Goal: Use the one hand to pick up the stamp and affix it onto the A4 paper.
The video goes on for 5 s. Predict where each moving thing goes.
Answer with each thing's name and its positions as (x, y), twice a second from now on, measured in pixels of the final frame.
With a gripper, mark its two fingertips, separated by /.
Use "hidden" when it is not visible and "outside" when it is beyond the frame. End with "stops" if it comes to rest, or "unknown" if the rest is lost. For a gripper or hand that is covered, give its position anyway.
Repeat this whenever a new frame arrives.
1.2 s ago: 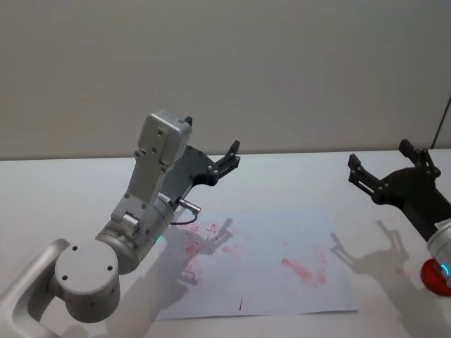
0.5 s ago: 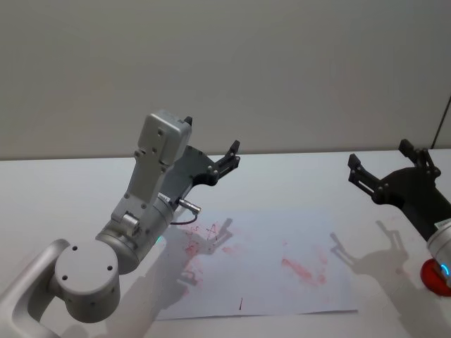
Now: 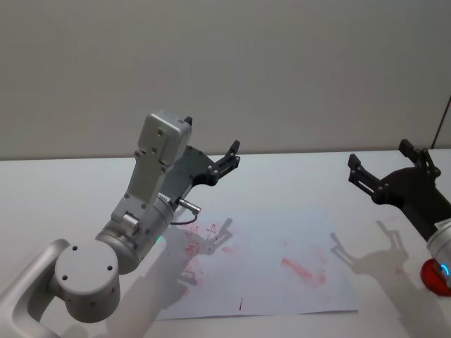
wooden stamp: (445, 270) (445, 270) (445, 270) (445, 270) (445, 270) (445, 270) (446, 270) (446, 270) (442, 271) (429, 254) (393, 233)
robot's right gripper: (352, 158)/(400, 143) (356, 162)/(403, 148) (395, 201)/(446, 190) (430, 237)/outside (442, 256)/outside (434, 262)/outside (421, 268)/outside (422, 268)/outside (433, 267)/(445, 264) (426, 256)/(437, 253) (384, 223)/(394, 219)

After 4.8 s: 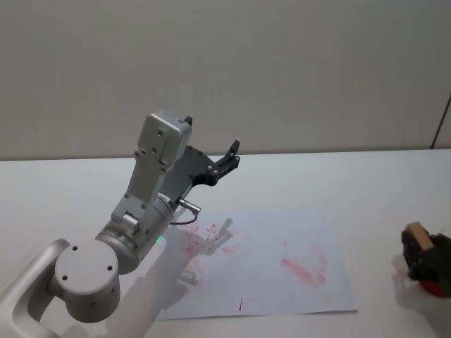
wooden stamp: (419, 241) (356, 221) (300, 229) (292, 238) (293, 224) (299, 193) (329, 193) (374, 213) (419, 232) (438, 247) (439, 259)
robot's right gripper: (404, 234)/(414, 230) (343, 216)/(352, 212) (287, 225)/(295, 221) (277, 239)/(284, 234) (281, 241)/(289, 237) (278, 198)/(287, 194) (328, 167)/(337, 165) (398, 204)/(409, 202) (423, 227)/(434, 224) (428, 248)/(439, 245) (430, 257)/(440, 254)

